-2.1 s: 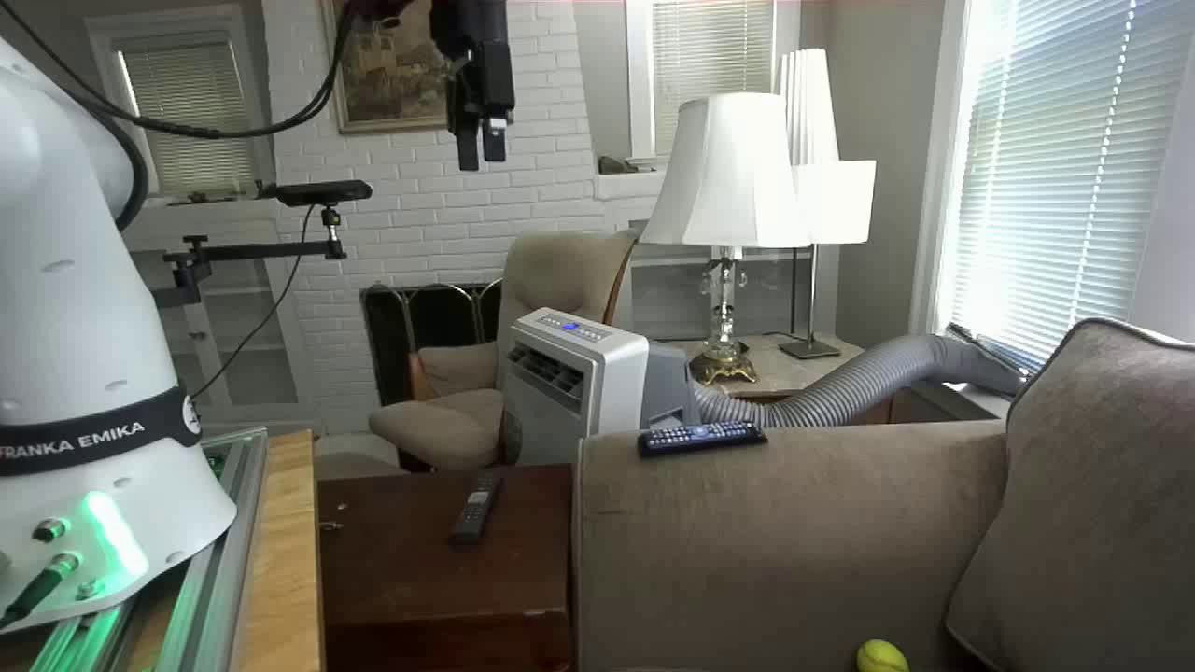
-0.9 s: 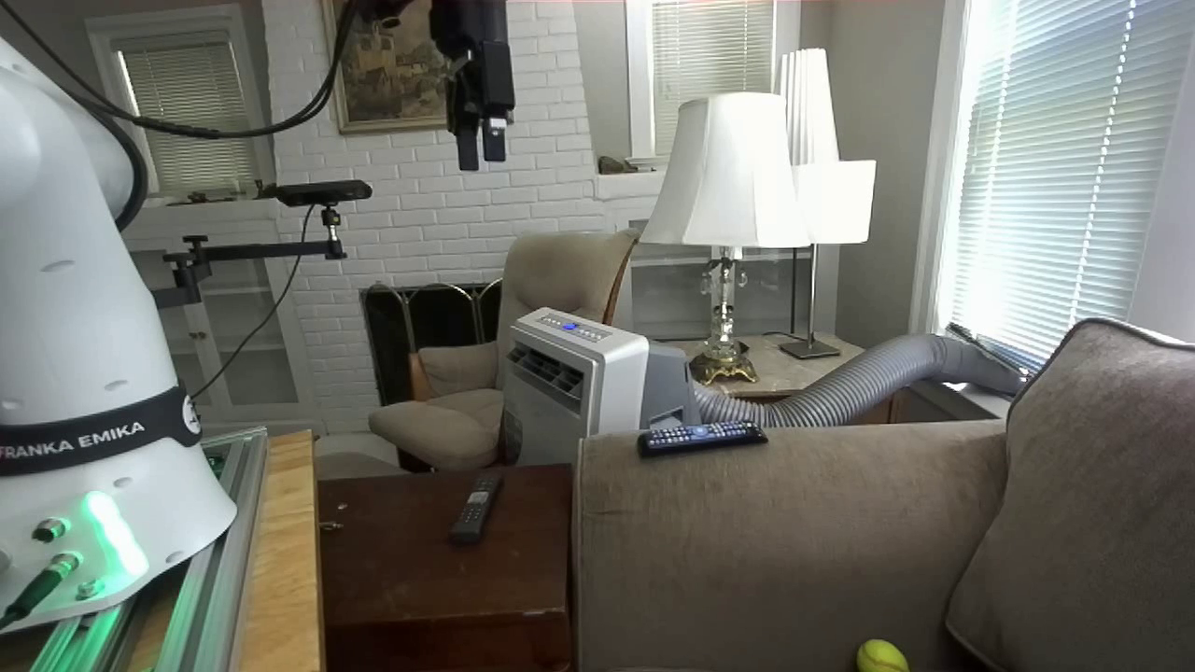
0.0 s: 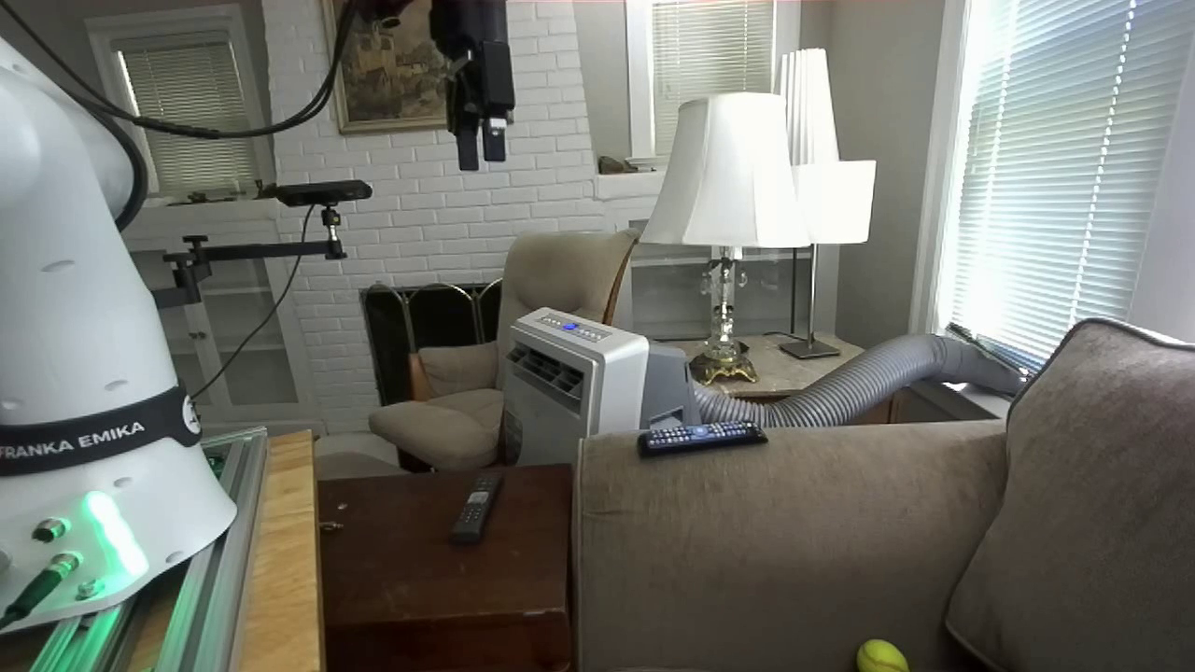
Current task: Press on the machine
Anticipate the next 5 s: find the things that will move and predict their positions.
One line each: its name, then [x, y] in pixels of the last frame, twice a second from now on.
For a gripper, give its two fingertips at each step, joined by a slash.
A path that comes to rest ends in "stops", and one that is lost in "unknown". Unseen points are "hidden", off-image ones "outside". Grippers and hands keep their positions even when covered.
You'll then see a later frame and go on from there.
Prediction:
gripper: [497, 160]/[474, 170] [497, 160]/[474, 170] [497, 160]/[474, 170] [504, 158]/[479, 168] [526, 177]/[498, 180] [553, 199]/[515, 196] [555, 210]/[515, 209] [536, 219]/[497, 219] [534, 239]/[507, 236] [523, 246]/[516, 245] [517, 252]/[517, 252]

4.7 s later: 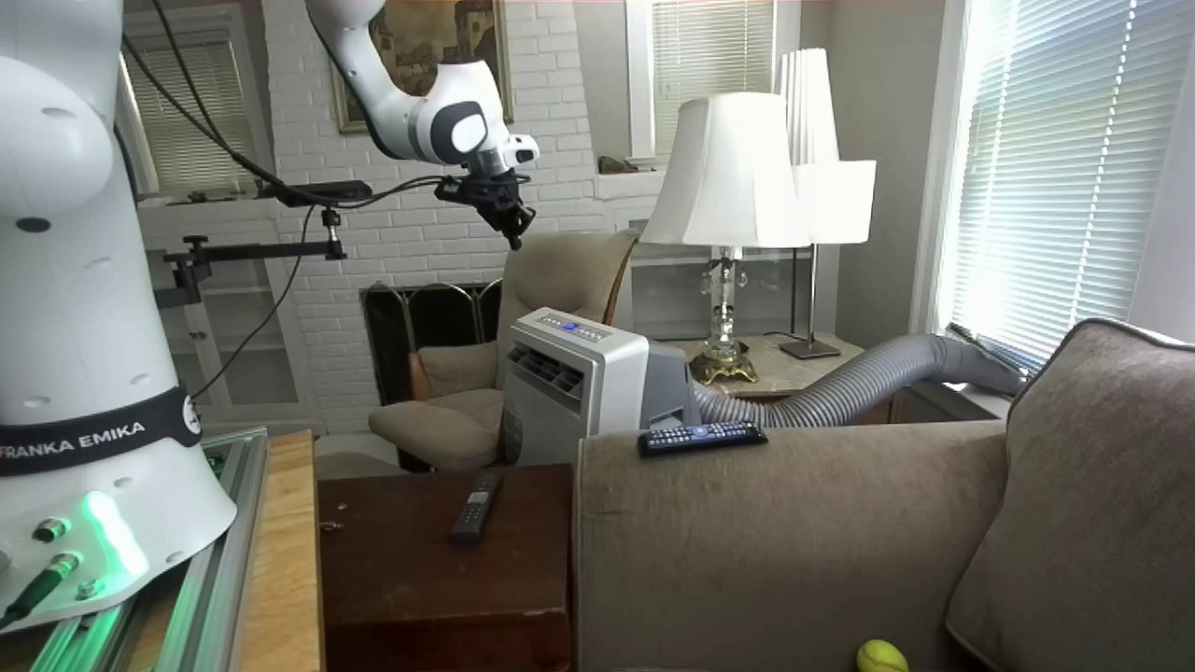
gripper: [517, 247]/[517, 247] [515, 255]/[515, 255] [513, 256]/[513, 256] [515, 266]/[515, 266] [520, 291]/[520, 291] [525, 292]/[524, 292] [532, 287]/[531, 287] [538, 297]/[538, 297] [538, 308]/[538, 308] stops

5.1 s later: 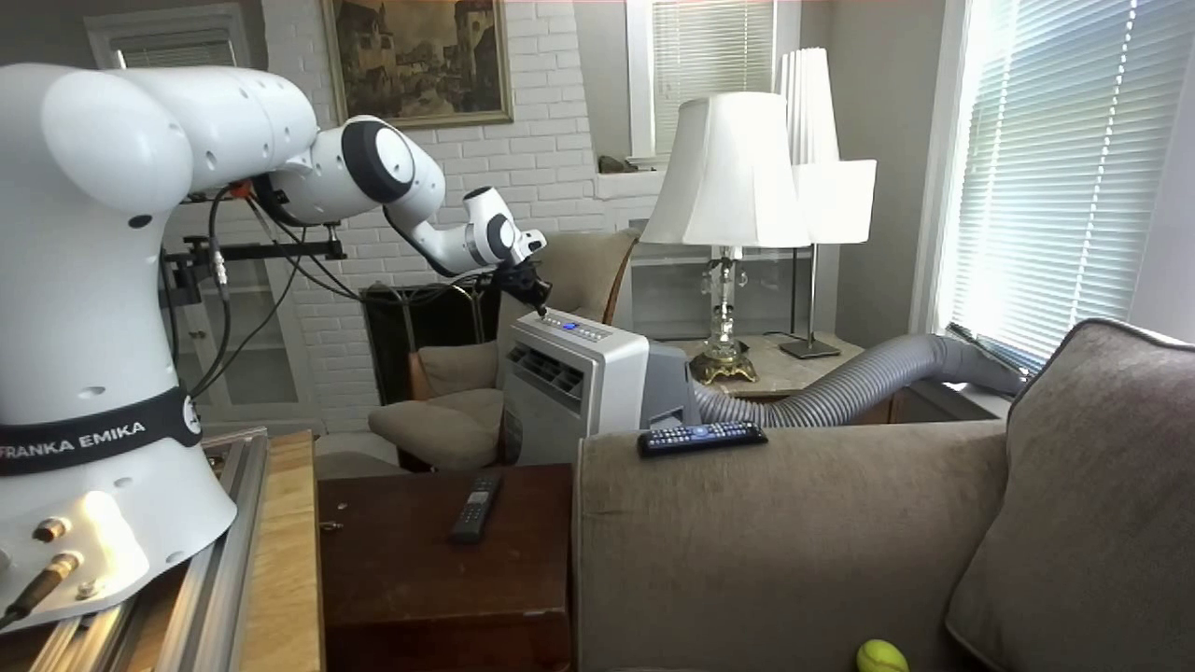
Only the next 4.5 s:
gripper: [543, 313]/[543, 313] [543, 315]/[543, 315] [543, 315]/[543, 315] [543, 315]/[543, 315] [543, 286]/[542, 286] [584, 237]/[584, 237] [591, 201]/[591, 201] [580, 187]/[579, 187] [574, 178]/[562, 179] [563, 171]/[533, 171]

